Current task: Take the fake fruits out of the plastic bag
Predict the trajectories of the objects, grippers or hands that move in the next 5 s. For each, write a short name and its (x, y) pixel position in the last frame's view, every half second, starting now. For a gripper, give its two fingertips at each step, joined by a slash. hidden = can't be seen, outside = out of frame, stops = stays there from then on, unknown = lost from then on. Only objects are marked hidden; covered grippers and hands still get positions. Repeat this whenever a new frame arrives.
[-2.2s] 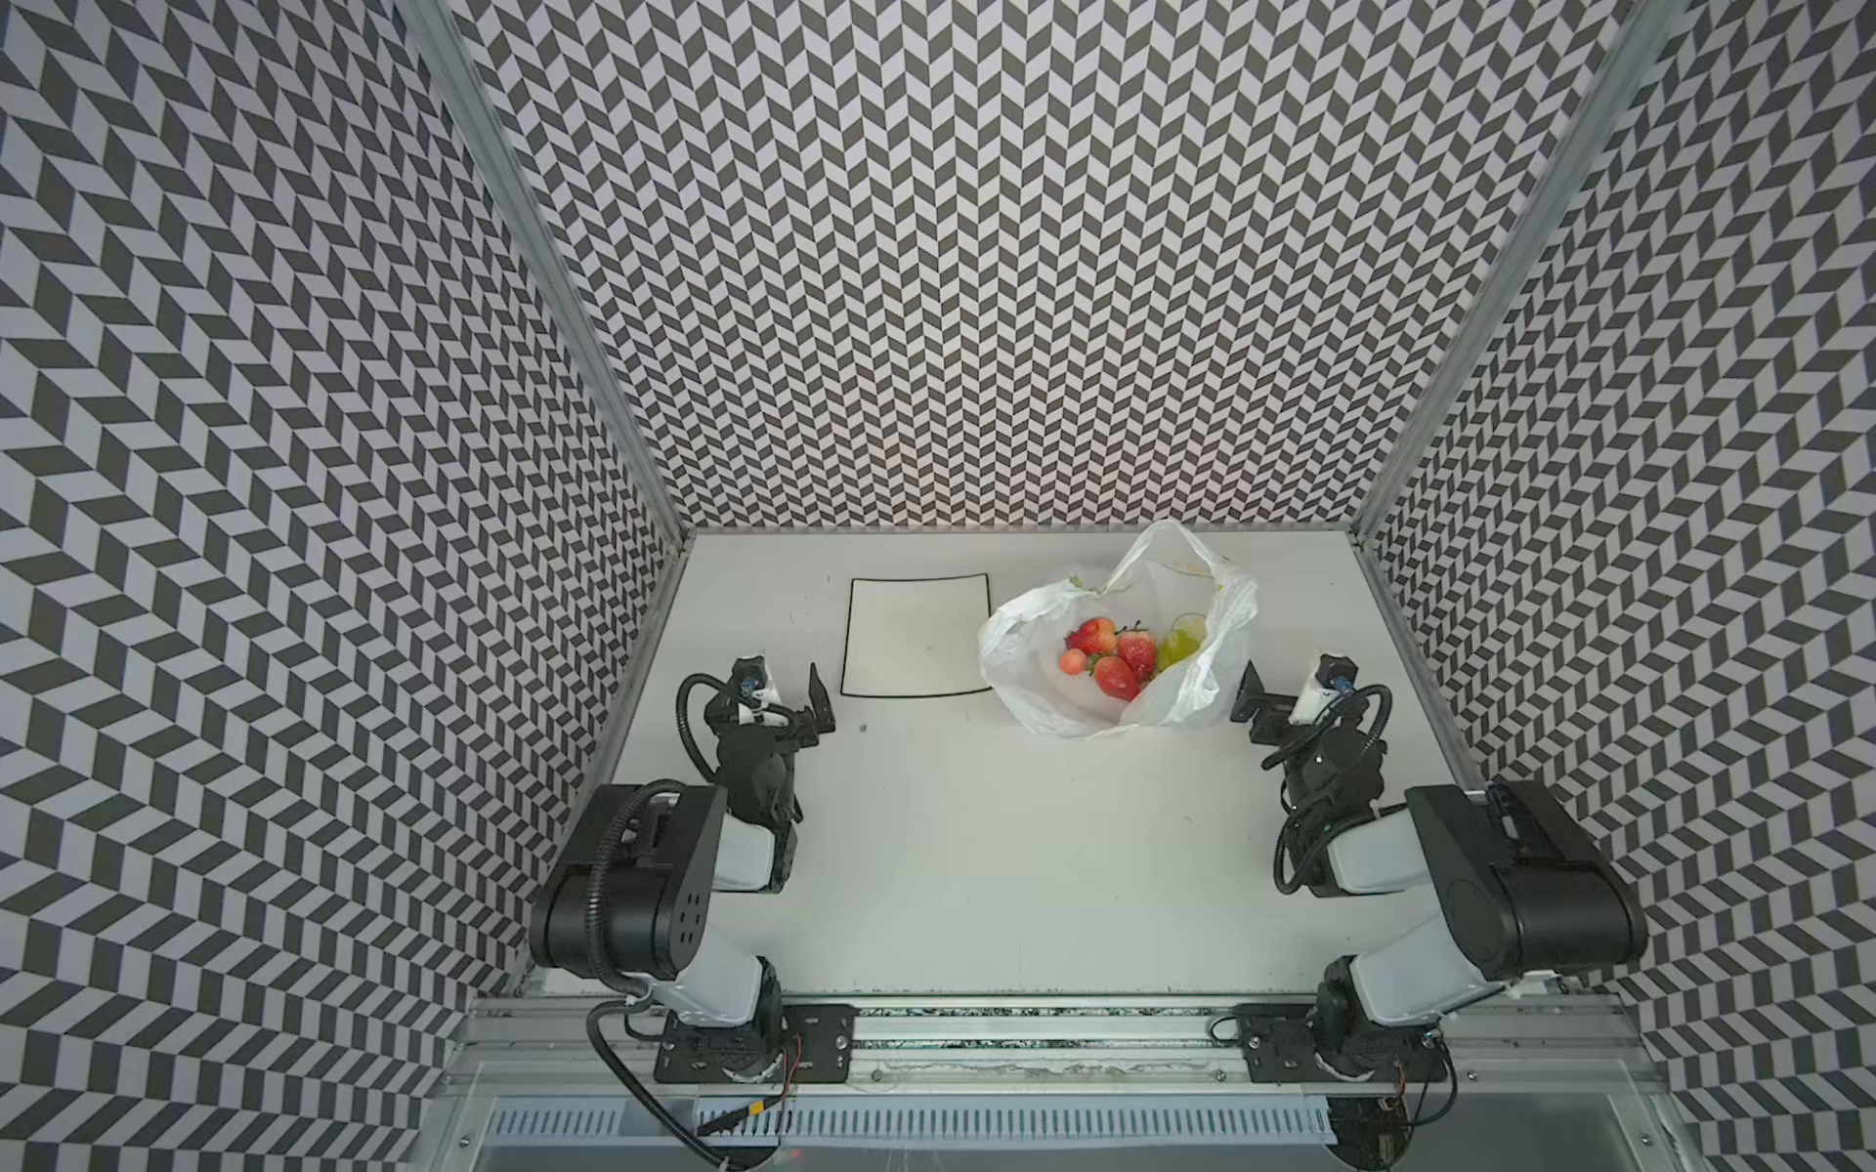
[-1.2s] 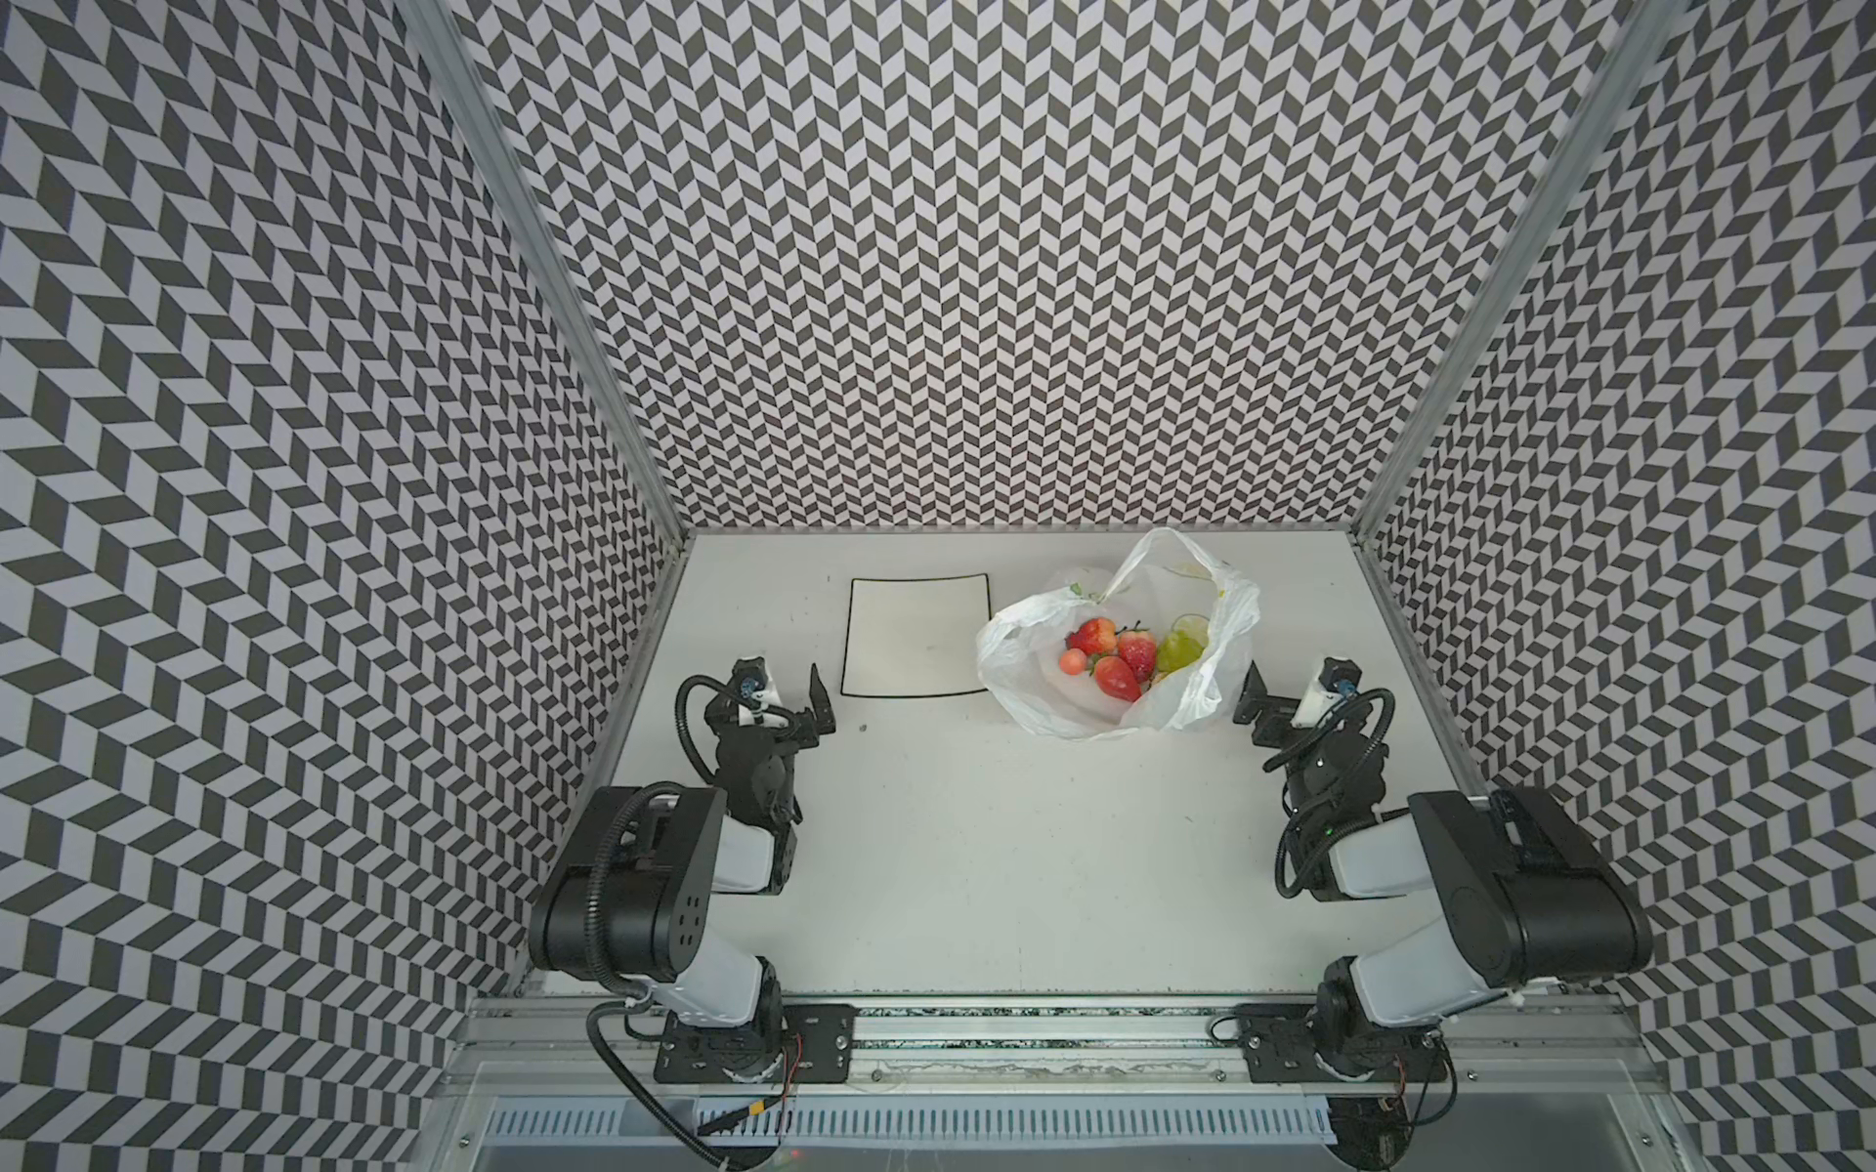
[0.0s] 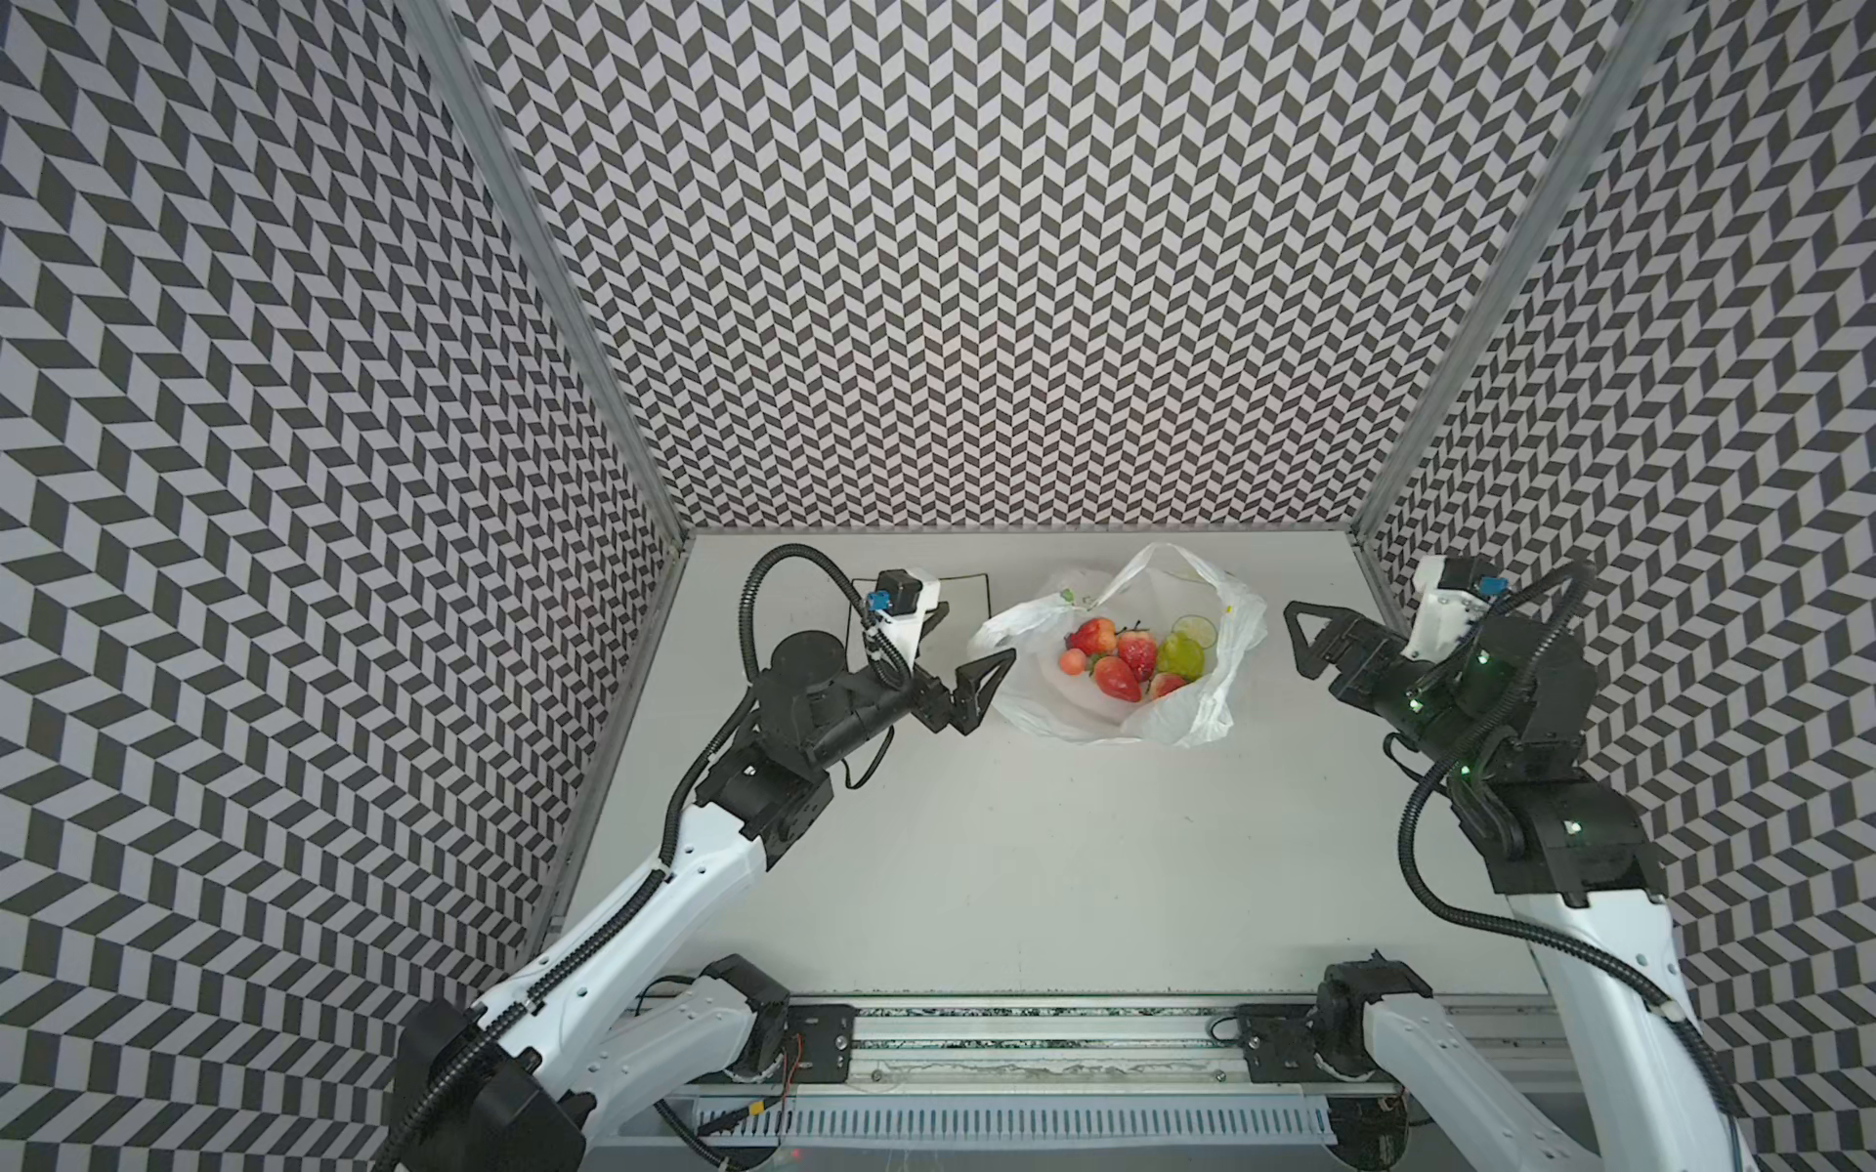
white plastic bag: (1120, 650) (1120, 650) (1126, 642) (1205, 639) (1195, 655) (1171, 671) (1180, 681) (1180, 683) (1161, 674) (1138, 679) (1120, 697)
red and yellow strawberry: (1093, 636) (1093, 636) (1093, 636) (1164, 665) (1175, 675) (1157, 678) (1143, 680) (1143, 680) (1136, 676) (1125, 679) (1114, 688)
small orange-red cherry: (1073, 659) (1073, 659) (1073, 659) hidden hidden (1130, 690) (1120, 697) (1120, 697) (1114, 690) (1107, 686) (1099, 688)
red strawberry: (1117, 677) (1117, 677) (1117, 677) hidden hidden (1144, 717) (1141, 724) (1143, 724) (1134, 720) (1123, 719) (1115, 722)
red apple: (1137, 650) (1137, 650) (1137, 650) hidden hidden (1185, 704) (1181, 709) (1181, 709) (1171, 707) hidden hidden
green pear: (1181, 653) (1181, 653) (1181, 653) hidden hidden hidden (1228, 727) (1228, 727) (1207, 727) hidden hidden
robot's left gripper: (948, 607)/(1011, 651) (983, 621)/(1016, 641) (1013, 581)/(1015, 582) (1129, 485)/(1132, 486) (1121, 500)/(1123, 501) (1076, 533)/(1078, 534) (1062, 546)/(1065, 547) (1056, 544)/(1058, 545) (1041, 533)/(1043, 534) (1024, 477)/(1074, 491) (901, 526)/(976, 540)
robot's right gripper: (1287, 607)/(1348, 636) (1204, 639)/(1259, 657) (1223, 641)/(1229, 643) (1291, 612)/(1294, 613) (1207, 672)/(1212, 672) (1236, 629)/(1309, 627) (1180, 589)/(1255, 571) (1185, 613)/(1248, 591) (1189, 614)/(1200, 611) (1134, 634)/(1136, 634) (1104, 639)/(1106, 639)

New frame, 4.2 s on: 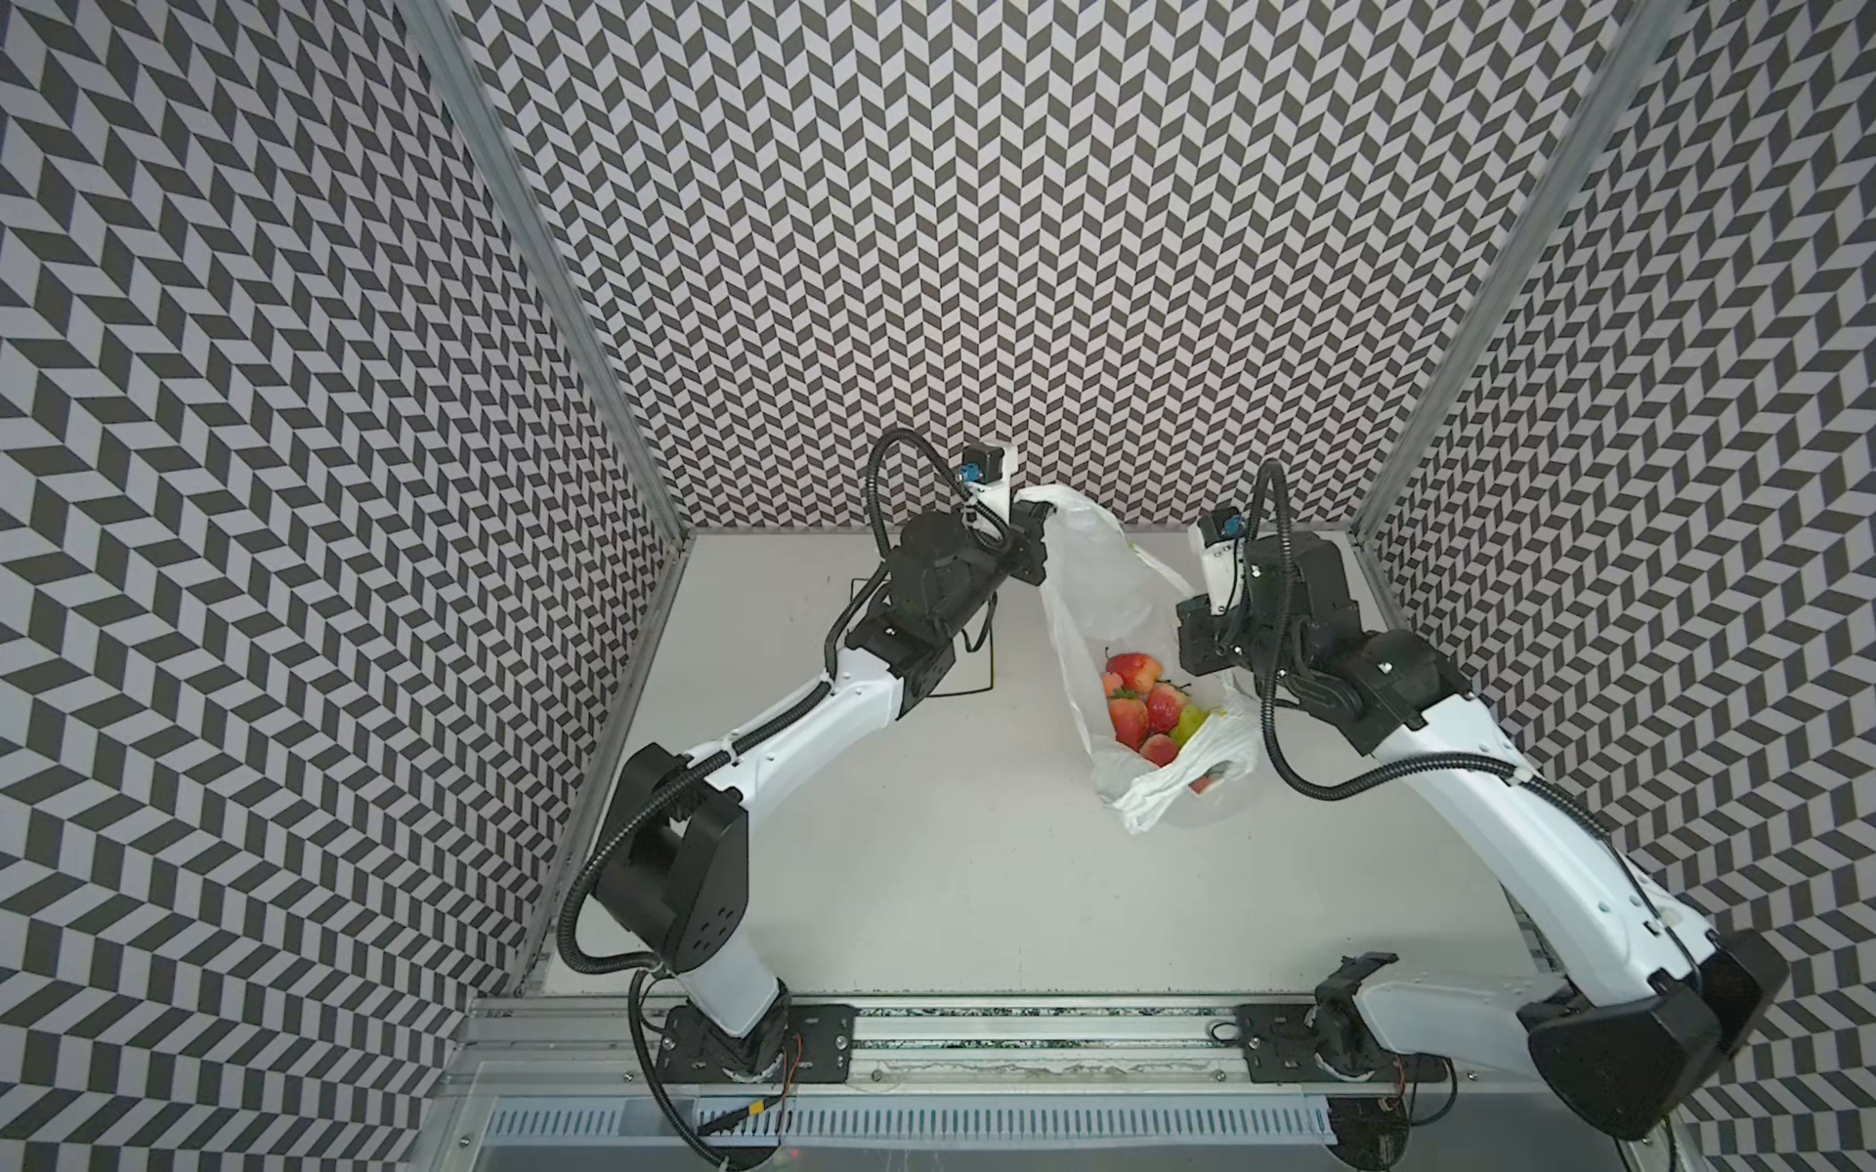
white plastic bag: (1149, 668) (1131, 686) (1112, 705) (1109, 726) (1116, 748) (1123, 771) (1099, 768) (1111, 782) (1116, 777) (1121, 760) (1125, 761)
red and yellow strawberry: (1131, 674) (1120, 682) (1110, 691) (1108, 704) (1112, 720) (1117, 735) (1111, 689) (1111, 741) hidden hidden hidden
red strawberry: (1129, 718) (1120, 720) (1111, 723) (1117, 734) (1133, 751) (1149, 768) (1120, 747) (1152, 776) hidden hidden hidden
red apple: (1164, 706) hidden hidden hidden hidden hidden (1158, 765) hidden hidden hidden hidden
robot's left gripper: (1048, 490)/(1052, 491) (970, 494)/(1046, 513) (956, 594)/(1003, 604) (1080, 780)/(1096, 794) (1085, 844)/(1102, 869) (1065, 749)/(1088, 766) (1087, 772)/(1108, 790) (1059, 755)/(1093, 779) (1099, 720)/(1145, 737) (1107, 718)/(1160, 732) (1106, 728)/(1159, 748)
robot's right gripper: (1176, 609)/(1179, 609) (1122, 642)/(1124, 642) (1099, 651)/(1101, 651) (1122, 696)/(1124, 696) (1136, 701)/(1138, 701) (1140, 722)/(1142, 722) (1130, 674)/(1132, 675) (1137, 737)/(1139, 737) (1120, 734)/(1121, 734) (1108, 732)/(1110, 732) (1126, 735)/(1128, 735)

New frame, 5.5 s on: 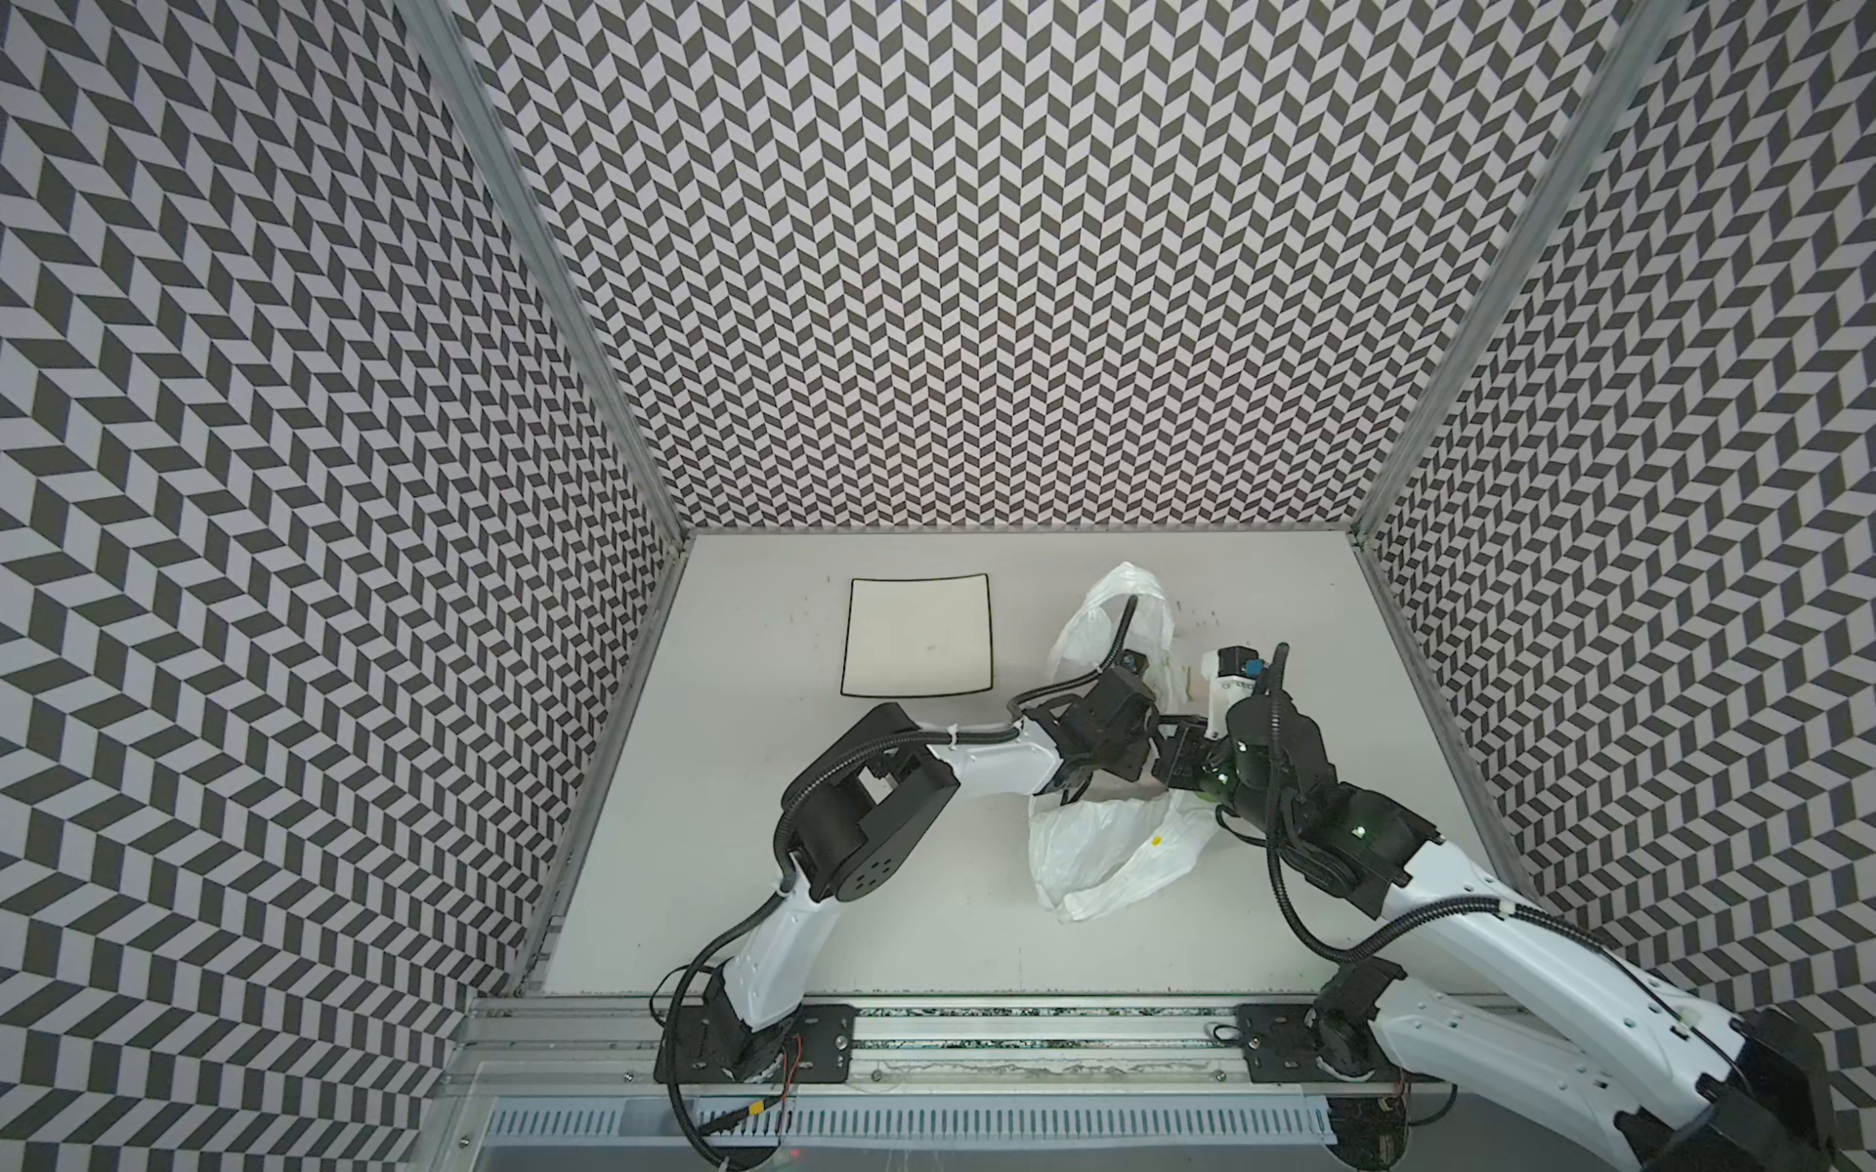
white plastic bag: (1129, 756) (1131, 748) (1134, 750) (1140, 783) (1137, 769) (1137, 765) (1136, 762) (1131, 759) (1134, 768) (1141, 787) (1148, 800)
robot's left gripper: (1123, 732)/(1141, 740) (1125, 712)/(1137, 717) (1116, 710)/(1139, 720) (1116, 721)/(1153, 733) (1107, 711)/(1141, 715) (1099, 714)/(1141, 720) (1092, 701)/(1129, 709) (1081, 697)/(1122, 706) (1070, 705)/(1109, 725) (1105, 718)/(1130, 739) (1121, 720)/(1145, 741)
robot's right gripper: (1149, 721)/(1151, 722) (1157, 711)/(1159, 712) (1164, 717)/(1166, 717) (1177, 772)/(1180, 773) (1167, 735)/(1170, 736) (1173, 704)/(1205, 715) (1141, 660)/(1205, 669) (1155, 691)/(1159, 692) (1144, 654)/(1147, 654) (1135, 671)/(1138, 671) (1138, 655)/(1140, 655)

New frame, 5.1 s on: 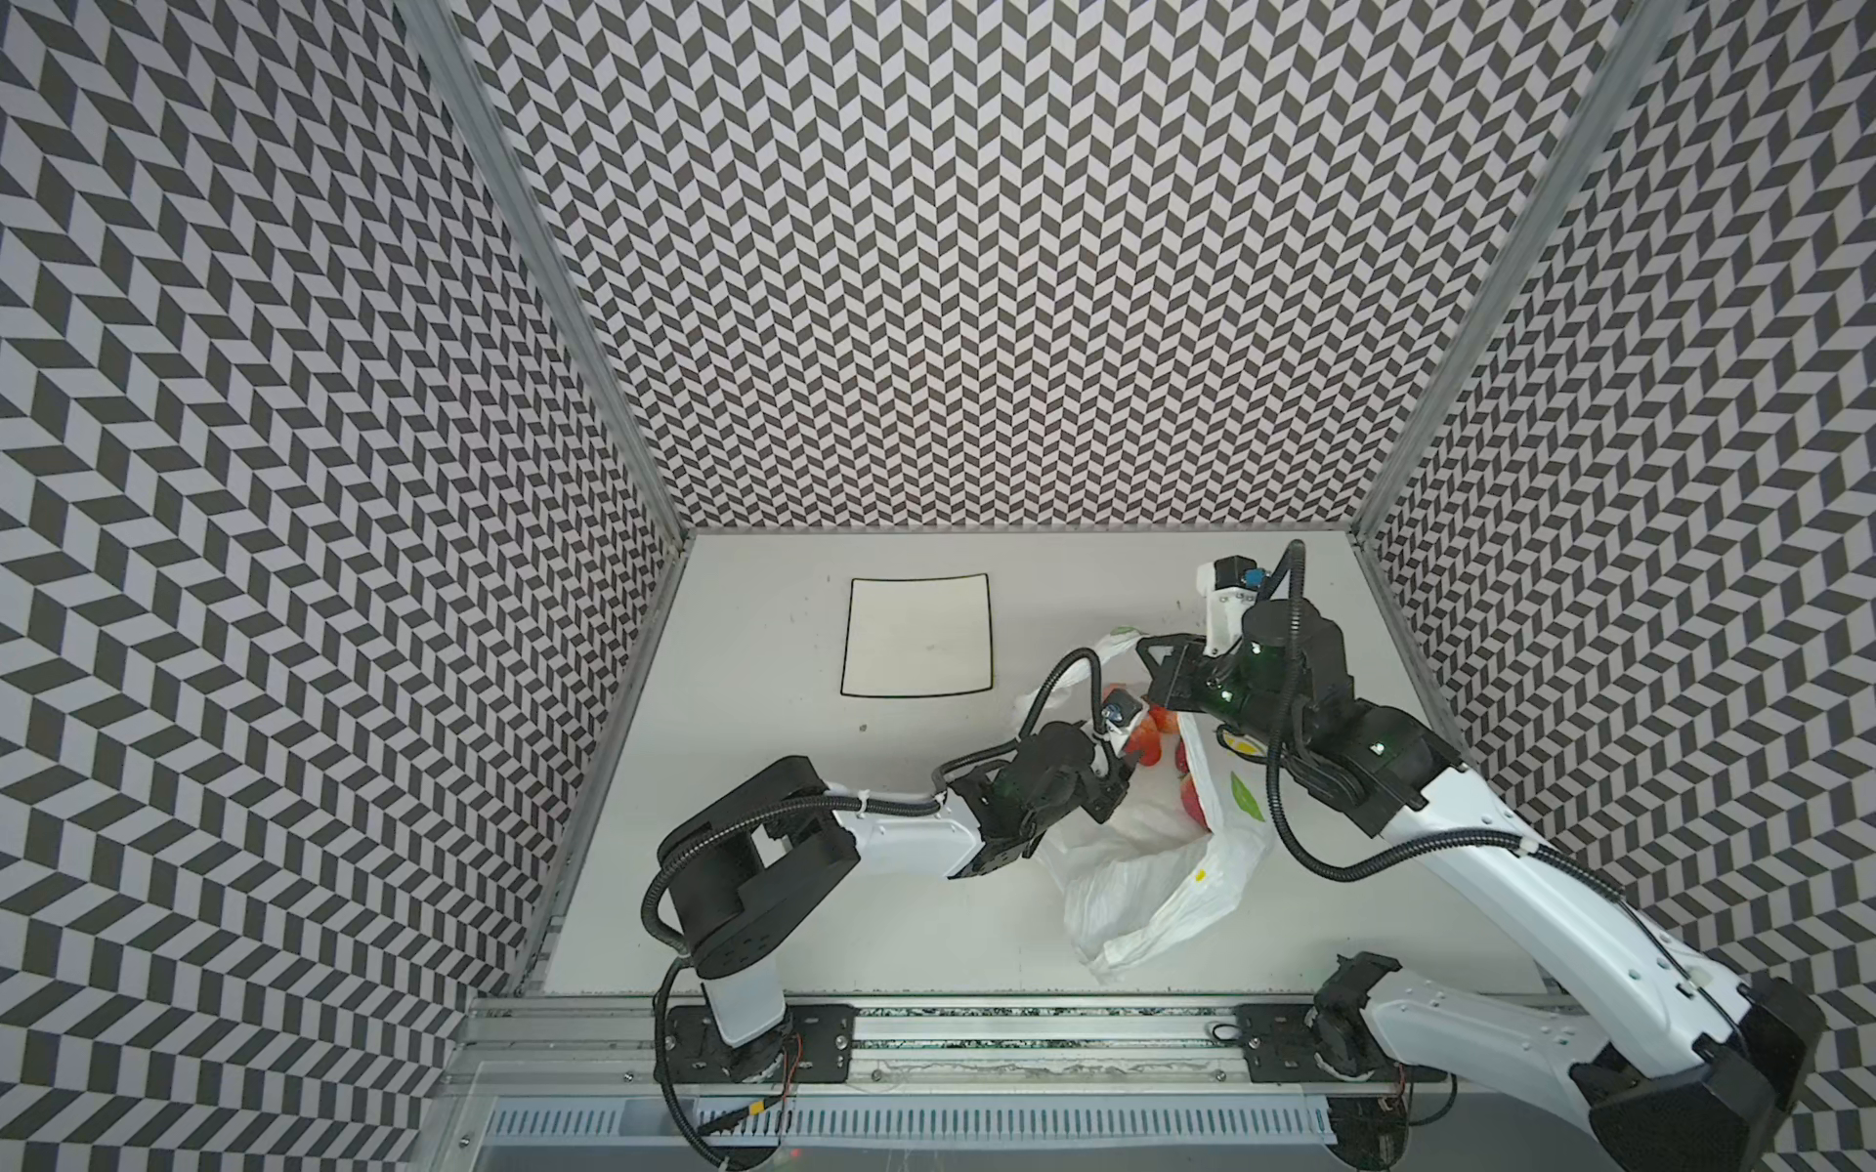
red and yellow strawberry: (1155, 724) (1155, 732) hidden hidden hidden hidden (1105, 750) (1080, 772) (1019, 764) (945, 695) (924, 629)
robot's left gripper: (1118, 731)/(1141, 753) (1119, 720)/(1157, 751) (1116, 719)/(1172, 744) (1105, 720)/(1160, 734) (1118, 729)/(1149, 737) (1115, 725)/(1146, 740) (1101, 730)/(1132, 751) (1085, 745)/(1114, 775) (1031, 740)/(1061, 773) (940, 655)/(976, 669) (910, 607)/(941, 604)
robot's right gripper: (1140, 643)/(1142, 643) (1129, 649)/(1131, 649) (1121, 653)/(1124, 653) (1132, 660)/(1134, 661) (1132, 658)/(1134, 659) (1148, 665)/(1151, 666) (1151, 676)/(1154, 676) (1142, 679)/(1145, 680) (1143, 695)/(1146, 695) stops

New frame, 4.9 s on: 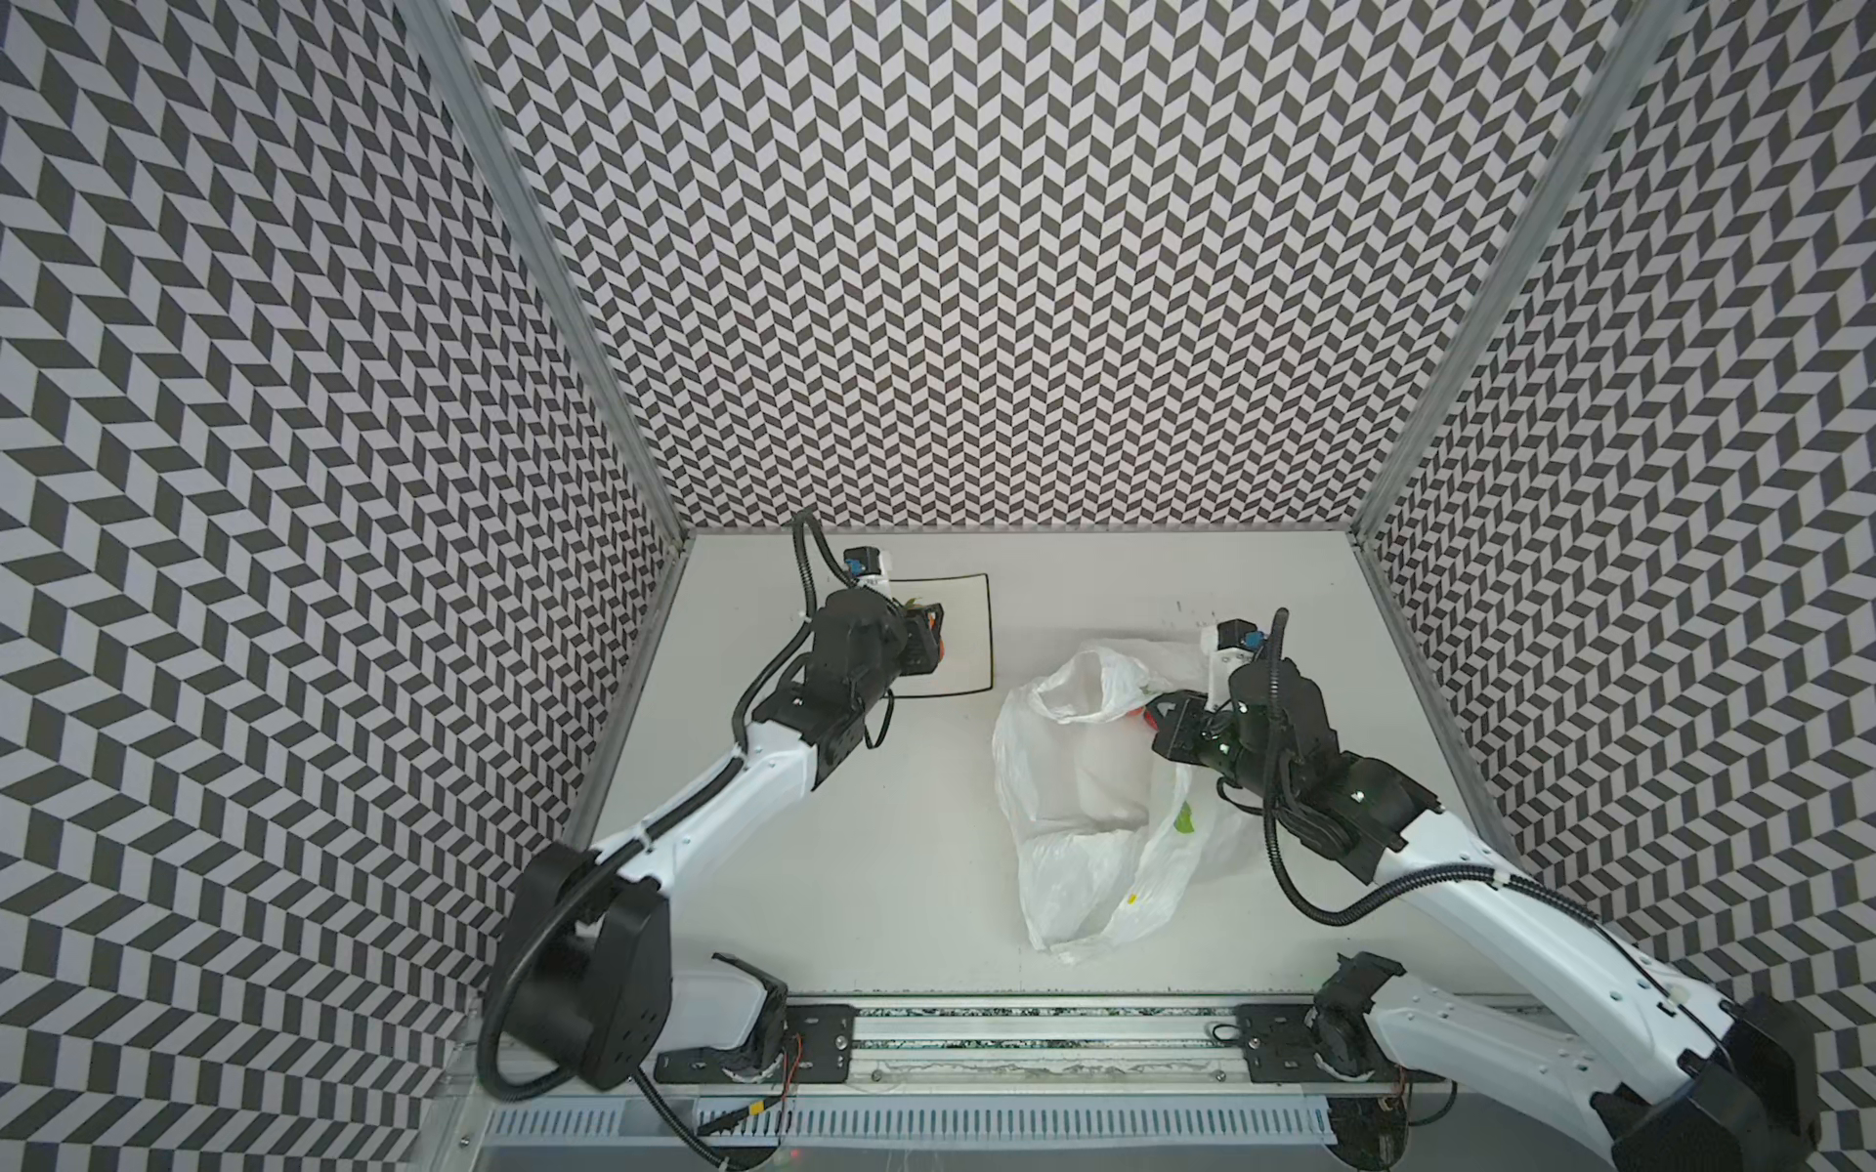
red and yellow strawberry: (920, 627) (944, 640) stops
robot's left gripper: (906, 614)/(937, 611) (943, 602)/(972, 602) (944, 634)/(972, 636) (927, 624)/(985, 626) (875, 567)/(939, 565) (897, 646)/(947, 659) (1025, 739)/(1054, 764) (1084, 739)/(1109, 761) (1099, 772)/(1122, 798) (1095, 764)/(1119, 795) (1133, 748)/(1171, 784)
robot's right gripper: (1150, 699)/(1152, 700) (1161, 701)/(1164, 702) (1161, 702)/(1164, 702) (1162, 701)/(1164, 702) (1149, 686)/(1152, 686) (1134, 674)/(1136, 674) (1133, 671)/(1136, 672) (1147, 678)/(1150, 678) (1145, 661)/(1147, 662) (1134, 695)/(1137, 695) (1130, 705)/(1132, 705)

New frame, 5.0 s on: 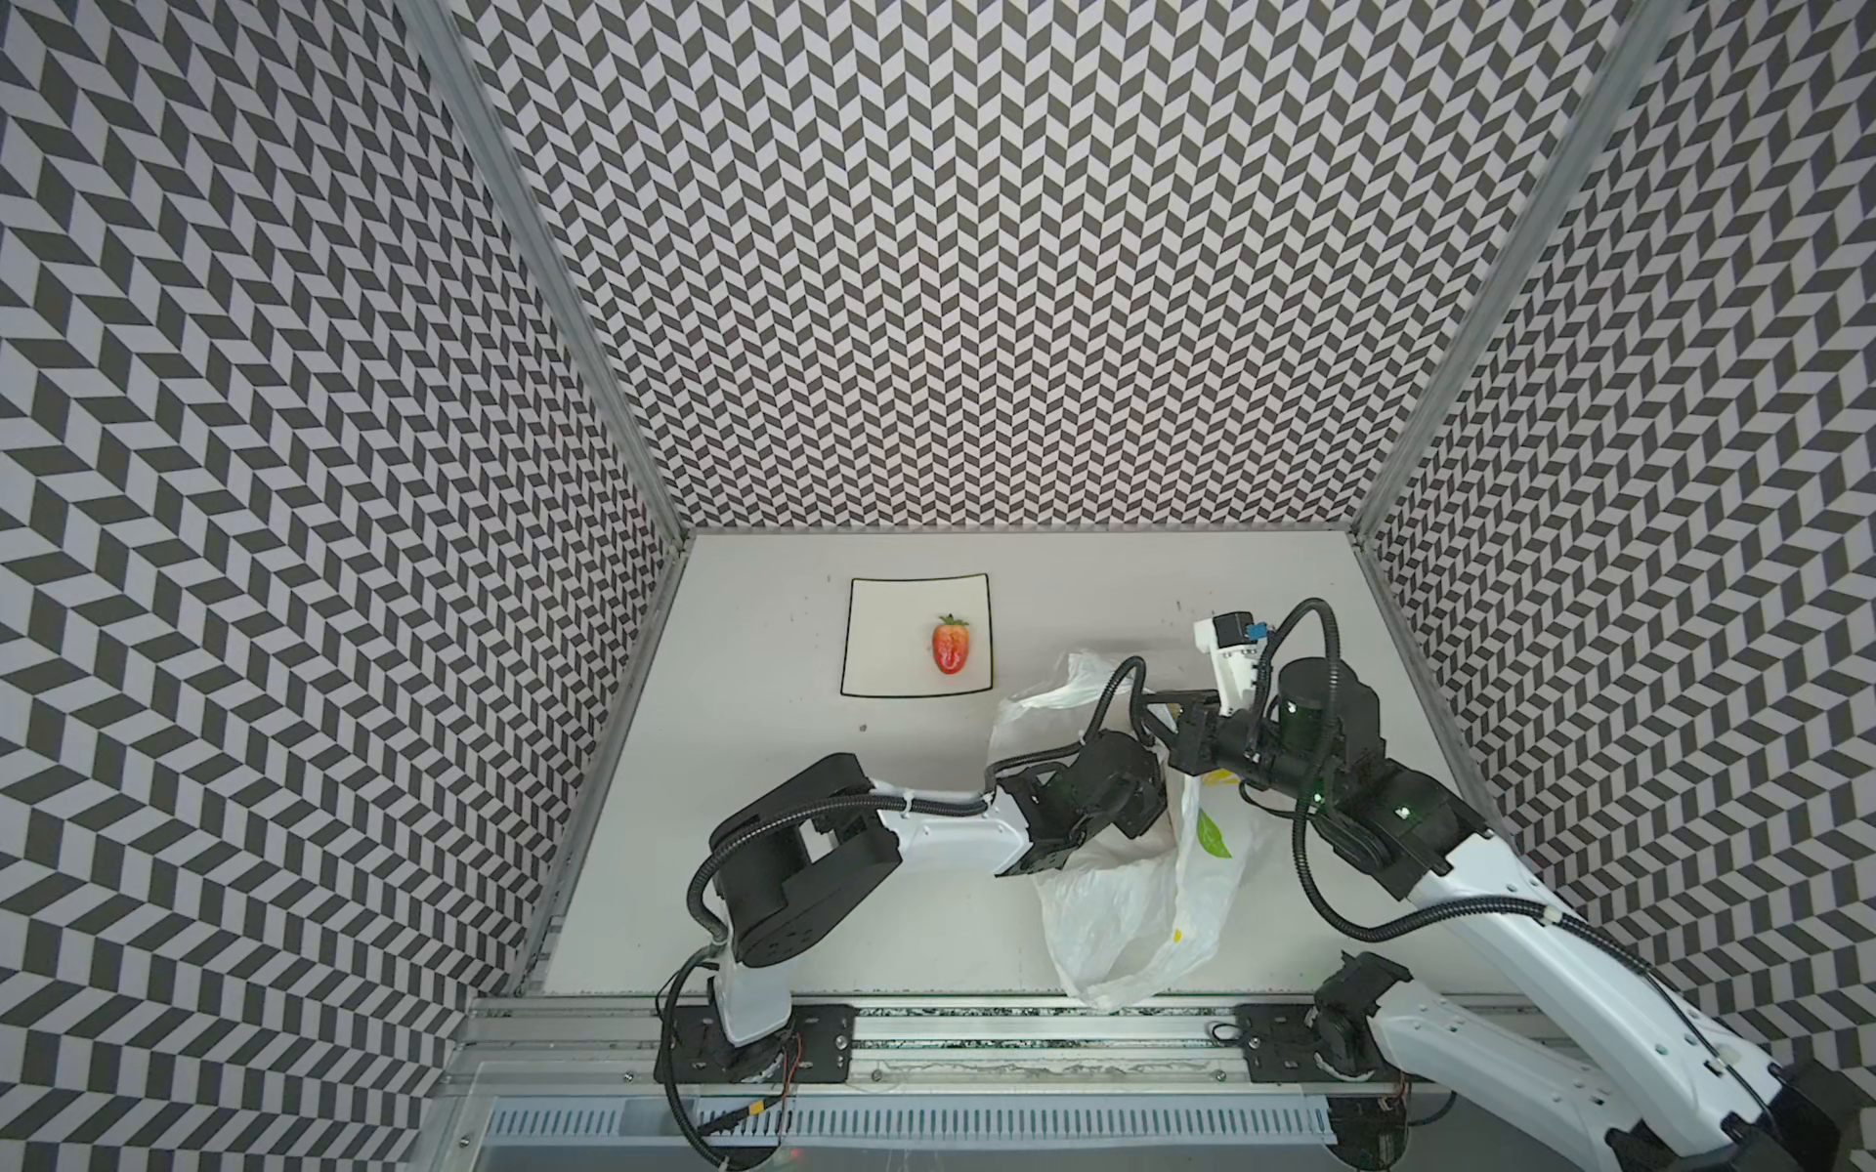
white plastic bag: (1131, 826) (1164, 820) (1152, 800) (1148, 789) (1138, 782) (1134, 779) stops
small orange-red cherry: hidden hidden hidden hidden hidden hidden (1134, 730) (1099, 717) (993, 688) (885, 630) hidden
red strawberry: hidden hidden hidden hidden hidden (1153, 755) (1142, 738) (1128, 728) stops
red apple: hidden (1190, 817) (1184, 820) hidden hidden (1150, 801) (1146, 782) stops
robot's left gripper: (1135, 746)/(1173, 782) (1131, 723)/(1172, 752) (1132, 734)/(1170, 763) (1143, 737)/(1162, 752) (1138, 717)/(1156, 732) (1129, 731)/(1146, 748) (1120, 713)/(1137, 731) (1099, 696)/(1120, 714) (988, 672)/(1012, 684) (894, 624)/(915, 623) (914, 642)/(932, 639)
robot's right gripper: (1131, 704)/(1133, 703) (1123, 690)/(1125, 690) (1118, 682)/(1120, 682) (1128, 668)/(1130, 668) (1143, 664)/(1145, 664) (1158, 646)/(1160, 646) (1169, 660)/(1171, 660) stops

